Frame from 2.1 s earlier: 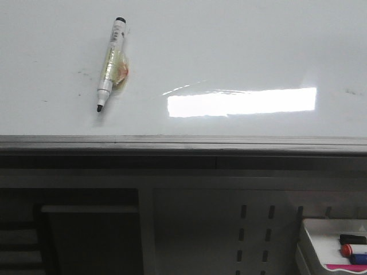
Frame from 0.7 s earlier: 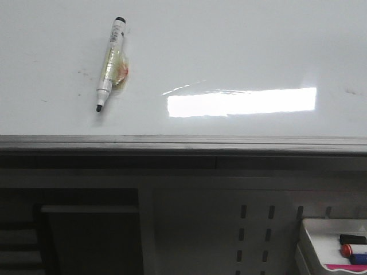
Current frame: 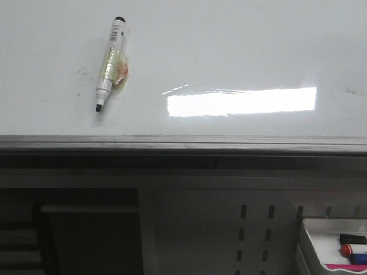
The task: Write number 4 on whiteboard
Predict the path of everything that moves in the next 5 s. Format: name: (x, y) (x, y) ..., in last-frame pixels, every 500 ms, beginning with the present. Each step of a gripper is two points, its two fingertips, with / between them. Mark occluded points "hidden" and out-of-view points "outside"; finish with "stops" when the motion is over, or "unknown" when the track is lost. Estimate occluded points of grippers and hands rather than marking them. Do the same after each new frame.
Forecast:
white marker with taped red magnet: (111, 64) (111, 64) (111, 64) (111, 64) (112, 63) (124, 59) (157, 76) (159, 77) (165, 50) (165, 52) (165, 61)
left gripper: outside outside (29, 42)/(65, 30) (66, 77)/(92, 70) (96, 104)/(112, 101) (100, 107)/(111, 99) (106, 134)/(105, 102) (100, 133)/(102, 97) (109, 113)/(110, 72) (109, 115)/(109, 73) (106, 118)/(107, 77)
right gripper: outside outside outside outside outside outside outside (303, 41)/(315, 30) (199, 51)/(217, 43) (150, 62)/(171, 56) (128, 71)/(151, 65)

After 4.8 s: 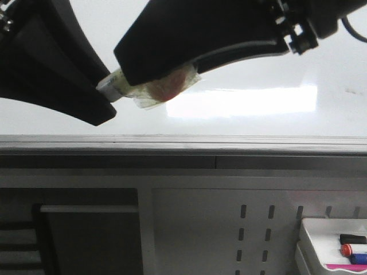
white marker with taped red magnet: (163, 56) (166, 67) (169, 78) (172, 89) (197, 66) (221, 43) (225, 41) (195, 72) (195, 73) (259, 64) (272, 30)
right gripper: (123, 68)/(148, 62) (136, 76)/(156, 70) (149, 85)/(165, 77) (161, 93)/(173, 85) (189, 70)/(201, 63) (217, 47)/(229, 41) (222, 45)/(234, 38) (190, 76)/(203, 69) (191, 77)/(204, 70) (254, 68)/(267, 62) (268, 32)/(280, 30)

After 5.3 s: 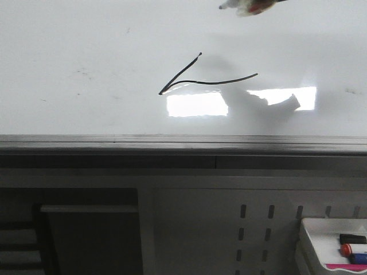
white marker with taped red magnet: (255, 0) (237, 40) (228, 96) (215, 68) (201, 12) (184, 47) (129, 10) (126, 17) (122, 25) (119, 34) (119, 40)
left gripper: outside outside outside outside outside outside (91, 48)/(82, 15) (103, 66)/(89, 23) (99, 80)/(87, 27) (96, 87)/(93, 38) (98, 80)/(109, 58)
right gripper: (251, 0)/(263, 0) (232, 42)/(247, 40) (222, 99)/(236, 93) (210, 69)/(224, 65) (199, 14)/(215, 11) (182, 61)/(199, 46) (122, 25)/(146, 8) (117, 32)/(141, 15) (113, 19)/(149, 12) (110, 9)/(155, 9) outside

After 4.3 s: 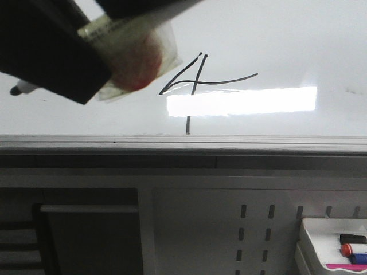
white marker with taped red magnet: (119, 31) (119, 38) (118, 44) (114, 43) (115, 40) (117, 39) (118, 43) (117, 50) (114, 52) stops
left gripper: (96, 89)/(86, 30) (97, 83)/(103, 50) (98, 76)/(119, 69) (99, 74)/(120, 72) (103, 73)/(122, 71) (105, 72)/(125, 70) (102, 72)/(126, 70) (92, 74)/(131, 70) (78, 77)/(143, 67) (66, 63)/(146, 47) (66, 44)/(140, 20)

